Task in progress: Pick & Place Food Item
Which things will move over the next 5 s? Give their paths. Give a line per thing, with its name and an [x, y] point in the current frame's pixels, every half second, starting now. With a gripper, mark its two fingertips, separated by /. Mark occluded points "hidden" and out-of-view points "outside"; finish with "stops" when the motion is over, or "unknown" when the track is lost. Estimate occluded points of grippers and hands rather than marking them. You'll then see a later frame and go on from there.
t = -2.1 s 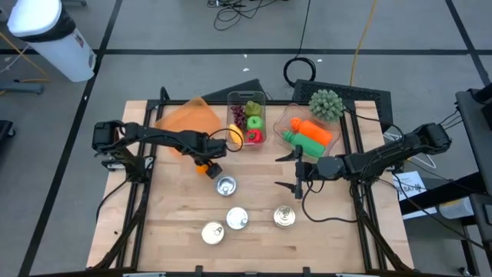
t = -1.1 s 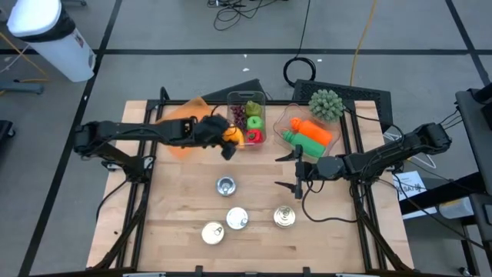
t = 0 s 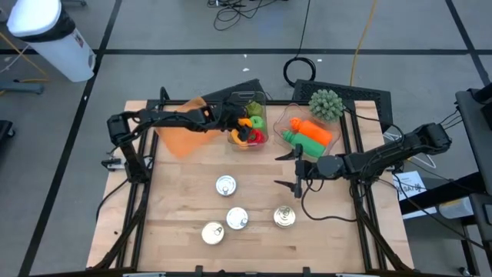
gold-lidded tin can: [284, 216] [284, 216] [284, 216] [284, 216] [285, 216] [285, 216] [276, 224] stops
robot's left gripper: [242, 118]/[252, 129] [243, 115]/[254, 126] [230, 105]/[241, 118] [219, 128]/[225, 146] [199, 137]/[202, 156] stops
robot's right gripper: [273, 180]/[274, 160] [273, 179]/[274, 159] [277, 178]/[278, 158] [285, 200]/[282, 182] [295, 222]/[293, 204] [293, 226]/[296, 211] [281, 233]/[279, 216] [280, 213]/[284, 195] stops

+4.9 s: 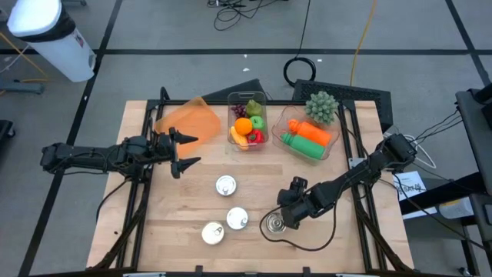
gold-lidded tin can: [275, 223] [276, 222] [276, 223] [275, 224] [275, 223] [280, 215] [282, 207] stops
robot's left gripper: [199, 139]/[201, 158] [199, 139]/[201, 158] [199, 139]/[201, 158] [199, 139]/[201, 158] [199, 139]/[201, 158] [199, 139]/[201, 158] [199, 139]/[201, 158] [199, 139]/[201, 158] [199, 138]/[201, 157] [217, 150]/[219, 166] [252, 182]/[253, 200]
robot's right gripper: [282, 211]/[287, 194] [281, 213]/[285, 196] [281, 214]/[286, 197] [281, 217]/[285, 200] [283, 212]/[287, 195] [281, 202]/[287, 185] [282, 193]/[289, 177] [279, 190]/[286, 174] [292, 190]/[297, 172] [294, 214]/[291, 196] [293, 213]/[292, 196]

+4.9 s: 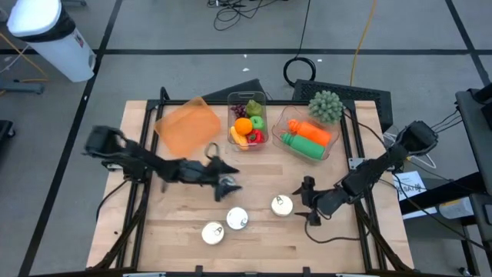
gold-lidded tin can: [282, 205] [279, 199] [275, 193] [272, 192] [268, 192] [266, 192] stops
robot's left gripper: [240, 172]/[242, 188] [271, 204]/[268, 223] [269, 186]/[276, 202] [259, 181]/[269, 195] [262, 184]/[271, 200] [248, 171]/[260, 186] [244, 171]/[256, 185] [232, 173]/[244, 186] [235, 170]/[246, 185] [259, 170]/[255, 189] [266, 176]/[258, 194]
robot's right gripper: [293, 213]/[291, 195] [295, 223]/[292, 206] [295, 223]/[291, 207] [295, 223]/[291, 207] [295, 223]/[292, 206] [295, 223]/[292, 206] [295, 223]/[292, 206] [295, 223]/[292, 206] [295, 223]/[292, 206] [295, 223]/[292, 206] [293, 219]/[291, 203]

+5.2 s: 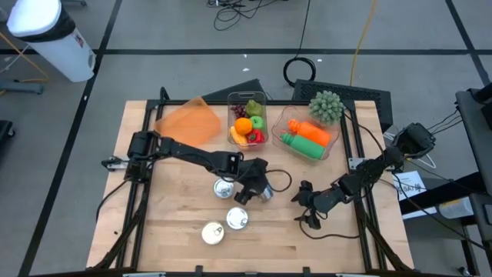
gold-lidded tin can: [264, 192] [271, 192] [228, 138] [206, 119] [203, 122] stops
robot's left gripper: [266, 181]/[259, 195] [270, 182]/[267, 192] [229, 123]/[233, 132] [190, 115]/[197, 117] [194, 121]/[201, 121] [191, 122]/[201, 122] [193, 115]/[205, 118] [211, 142]/[217, 151] [222, 173]/[226, 187] [217, 168]/[223, 181] [215, 164]/[223, 176]

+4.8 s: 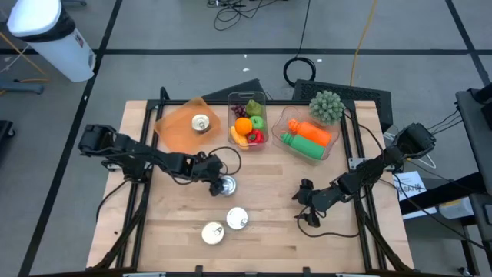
silver-lidded tin can: [227, 185] [225, 192] [224, 198] [223, 202] [222, 198] [213, 183] [213, 180] [213, 178] [214, 175] [218, 172] [224, 160]
robot's left gripper: [216, 169]/[223, 180] [210, 176]/[218, 186] [212, 189]/[218, 199] [212, 186]/[218, 196] [206, 177]/[214, 188] [197, 172]/[207, 182] [194, 170]/[203, 180] [200, 162]/[203, 176] [213, 160]/[215, 174] [207, 148]/[216, 160] [215, 161]/[227, 169]

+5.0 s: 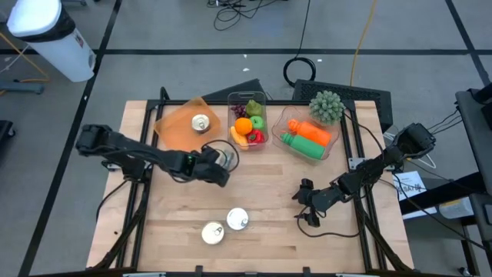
silver-lidded tin can: [224, 160] [226, 156] [215, 150] [197, 142] [183, 136] [181, 134] stops
robot's left gripper: [215, 161]/[227, 169] [221, 156]/[233, 162] [227, 160]/[233, 165] [196, 140]/[202, 146] [164, 135]/[171, 139] [168, 130]/[175, 134] [170, 134]/[179, 139] [172, 131]/[188, 139] [175, 127]/[189, 135] [213, 133]/[224, 142] [230, 168]/[237, 181]

